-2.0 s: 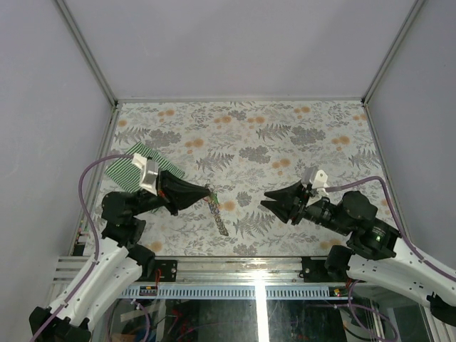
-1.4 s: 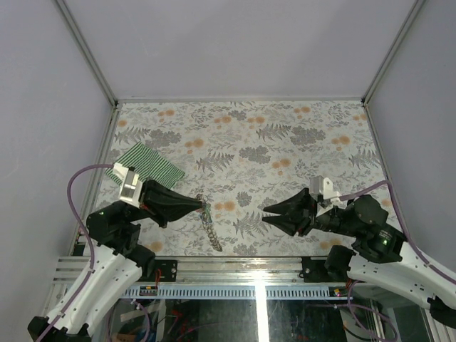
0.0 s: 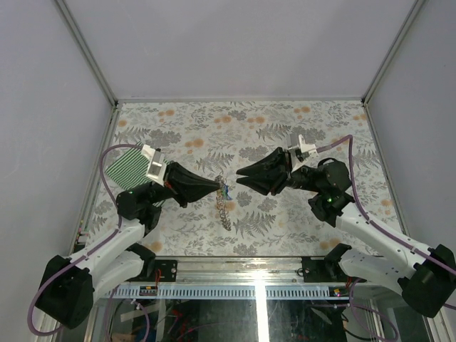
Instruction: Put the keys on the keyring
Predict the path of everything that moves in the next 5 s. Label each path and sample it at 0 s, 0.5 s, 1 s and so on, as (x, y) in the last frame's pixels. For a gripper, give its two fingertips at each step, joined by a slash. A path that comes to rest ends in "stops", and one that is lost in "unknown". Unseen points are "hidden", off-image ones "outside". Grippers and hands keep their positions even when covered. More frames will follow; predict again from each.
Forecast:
large metal keyring with tagged keys: (223, 203) (225, 206) (227, 208) (230, 209) (233, 207) (236, 210) (241, 215) (242, 217) (240, 213) stops
robot's left gripper: (219, 184)/(219, 184) (222, 186)/(222, 186) (224, 187)/(224, 187) (224, 187)/(224, 187) (222, 179)/(223, 185) (232, 183)/(232, 190) (239, 192)/(239, 199) (244, 197)/(244, 200) (244, 197)/(244, 202) (244, 199)/(244, 199) (242, 196)/(242, 196)
robot's right gripper: (237, 179)/(237, 172) (231, 186)/(230, 178) (226, 190)/(225, 181) (225, 186)/(225, 186) (229, 186)/(229, 186) (240, 189)/(240, 189) (242, 197)/(242, 197) (242, 197)/(242, 197) (242, 196)/(242, 196) (243, 197)/(243, 197) (244, 198)/(245, 192)

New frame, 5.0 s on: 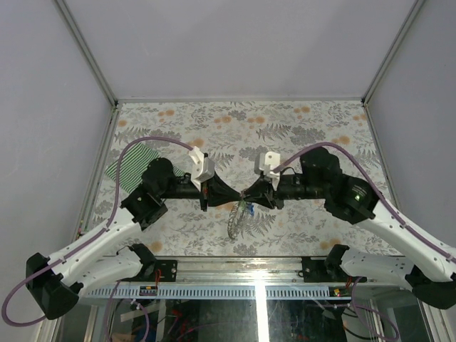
robot's left gripper: (242, 196)/(242, 196) (238, 192)/(238, 192) (233, 190)/(233, 190) (233, 191)/(233, 191) (233, 191)/(233, 191) (233, 191)/(233, 191) (233, 191)/(233, 191) (234, 192)/(234, 192) (238, 199)/(238, 199) stops
robot's right gripper: (244, 199)/(244, 193) (248, 189)/(252, 183) (244, 193)/(247, 188) (239, 193)/(241, 188) (239, 192)/(239, 190) (238, 192)/(238, 192) (238, 193)/(238, 193) (244, 195)/(246, 190) (249, 197)/(251, 189) (240, 204)/(241, 197) (239, 203)/(239, 198)

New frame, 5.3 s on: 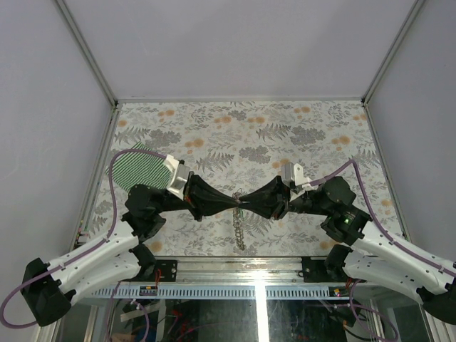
large metal keyring with tagged keys: (239, 221) (239, 220) (242, 220) (246, 221) (249, 222) (248, 227) (247, 232) (247, 236) stops
robot's left gripper: (239, 202)/(239, 202) (238, 202)/(238, 202) (239, 201)/(239, 201) (235, 196)/(235, 202) (231, 194)/(232, 199) (236, 203)/(237, 207) (244, 216)/(244, 220) (250, 218)/(249, 222) stops
robot's right gripper: (239, 204)/(239, 199) (240, 205)/(240, 200) (238, 203)/(238, 203) (244, 202)/(244, 202) (255, 207)/(255, 207) (265, 220)/(265, 220) (258, 221)/(258, 221) (253, 222)/(253, 222) stops

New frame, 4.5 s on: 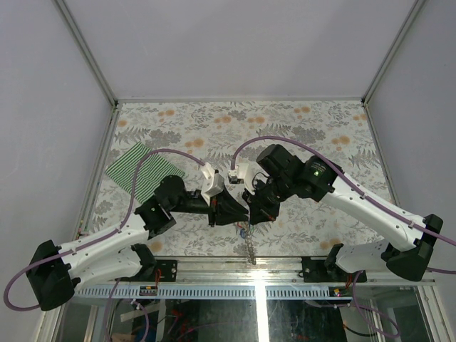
large metal keyring with tagged keys: (249, 239) (247, 238) (246, 236) (244, 237) (243, 236) (242, 230) (241, 223) (238, 224) stops
robot's left gripper: (250, 213)/(250, 218) (250, 216)/(249, 220) (249, 218)/(249, 222) (250, 221)/(249, 223) (249, 220)/(249, 220) (239, 212)/(239, 212) (235, 207)/(235, 207) stops
robot's right gripper: (251, 222)/(251, 222) (251, 222)/(251, 222) (251, 222)/(251, 222) (250, 222)/(250, 222) (249, 220)/(250, 216) (247, 206)/(249, 198) (238, 205)/(241, 199) (236, 203)/(237, 202) (239, 203)/(239, 203) (238, 205)/(238, 205) (239, 208)/(240, 205)

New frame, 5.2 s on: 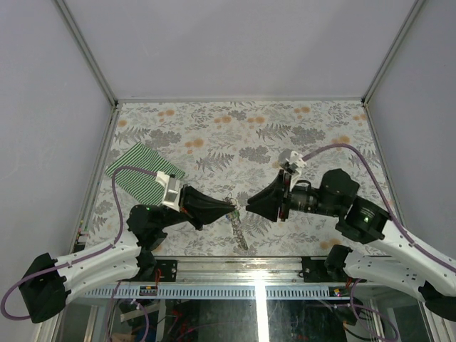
large metal keyring with tagged keys: (237, 224) (239, 225) (240, 225) (236, 227) (237, 229) (248, 229) (254, 233) (252, 236) (253, 237) (254, 233) (252, 228)
robot's left gripper: (235, 206)/(235, 206) (237, 209)/(237, 209) (237, 209)/(237, 209) (238, 209)/(238, 209) (239, 209)/(238, 210) (239, 204)/(239, 210) (251, 211)/(250, 216) (257, 217)/(256, 223) (258, 220)/(257, 221) (252, 217)/(252, 217) (246, 214)/(246, 214)
robot's right gripper: (246, 207)/(248, 201) (242, 212)/(242, 201) (239, 214)/(239, 206) (238, 212)/(238, 208) (239, 211)/(239, 211) (254, 211)/(254, 211) (262, 218)/(262, 218) (259, 221)/(259, 221) (258, 221)/(258, 221) (256, 219)/(258, 210) (252, 211)/(257, 203)

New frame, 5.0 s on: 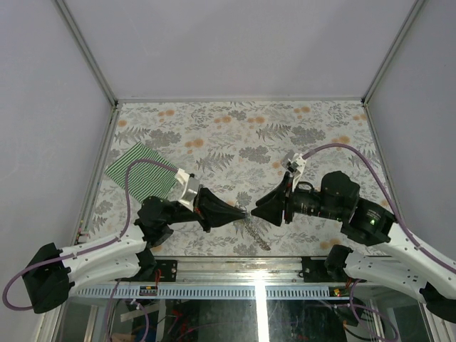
large metal keyring with tagged keys: (252, 228) (249, 228) (246, 232) (246, 230) (247, 229) (245, 229) (244, 230) (243, 229) (243, 225) (247, 211) (251, 208)
robot's left gripper: (246, 214)/(246, 214) (245, 214)/(245, 214) (245, 214)/(245, 214) (244, 214)/(244, 214) (243, 213)/(243, 213) (243, 214)/(243, 214) (243, 214)/(243, 214) (244, 214)/(244, 214) (245, 211)/(245, 211) (242, 194)/(242, 194) (250, 187)/(250, 187)
robot's right gripper: (252, 211)/(256, 203) (248, 209)/(250, 205) (247, 210)/(247, 209) (247, 211)/(247, 210) (247, 211)/(247, 211) (246, 213)/(246, 213) (246, 210)/(246, 210) (248, 208)/(248, 207) (255, 205)/(262, 197) (267, 195)/(289, 180) (270, 203)/(292, 190)

